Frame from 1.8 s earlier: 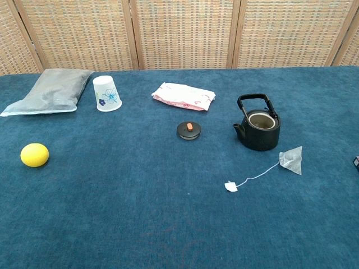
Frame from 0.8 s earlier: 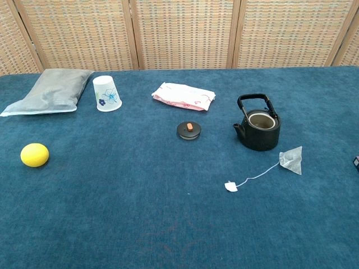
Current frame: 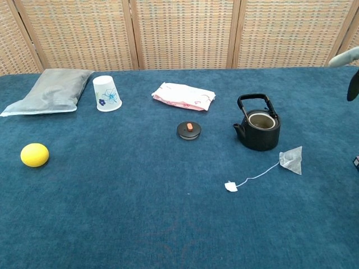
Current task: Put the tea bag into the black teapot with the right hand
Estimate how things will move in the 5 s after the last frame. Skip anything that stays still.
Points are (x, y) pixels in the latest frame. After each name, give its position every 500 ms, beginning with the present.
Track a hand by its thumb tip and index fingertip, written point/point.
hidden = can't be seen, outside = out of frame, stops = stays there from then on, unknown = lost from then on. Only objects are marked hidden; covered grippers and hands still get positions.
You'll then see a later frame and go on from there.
right robot hand: (358, 92)/(329, 64) (307, 130)/(281, 104) (273, 158)/(254, 138) (256, 169)/(245, 157) (248, 172)/(240, 164) (240, 175)/(233, 167) (237, 181)/(230, 174) (232, 189)/(228, 183) (230, 191)/(230, 186) stops

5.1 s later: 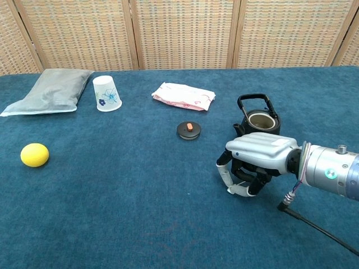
white pyramid tea bag: (291, 160) (292, 160) (252, 145) (232, 123) (239, 115) (243, 112) (265, 109) (265, 115) (262, 120) stops
right robot hand: (229, 189)/(231, 187) (239, 139)/(241, 136) (253, 92)/(254, 89) (263, 63)/(264, 61) (271, 48)/(272, 46) (277, 44)/(278, 41) (287, 38)/(288, 36) (284, 50)/(285, 48) (279, 72)/(280, 70) (274, 104)/(274, 101) (269, 127)/(262, 123)

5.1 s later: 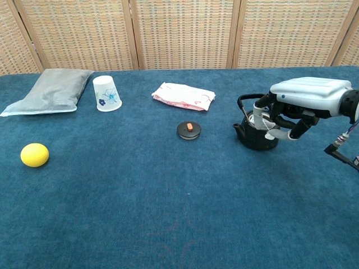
right robot hand: (268, 132)/(259, 127) (266, 134)/(251, 121) (260, 130)/(248, 117) (262, 124)/(253, 120) (265, 127)/(259, 123) (266, 131)/(260, 124) (267, 130)/(260, 123) (270, 124)/(263, 119) (265, 122)/(258, 119) (262, 130)/(256, 124) (266, 123)/(259, 119)

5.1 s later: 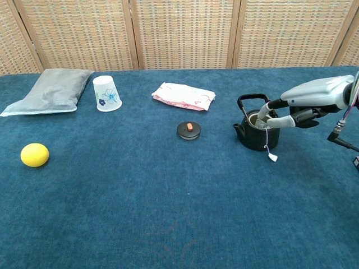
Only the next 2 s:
right robot hand: (267, 122)/(260, 118) (283, 100)/(272, 95) outside outside outside

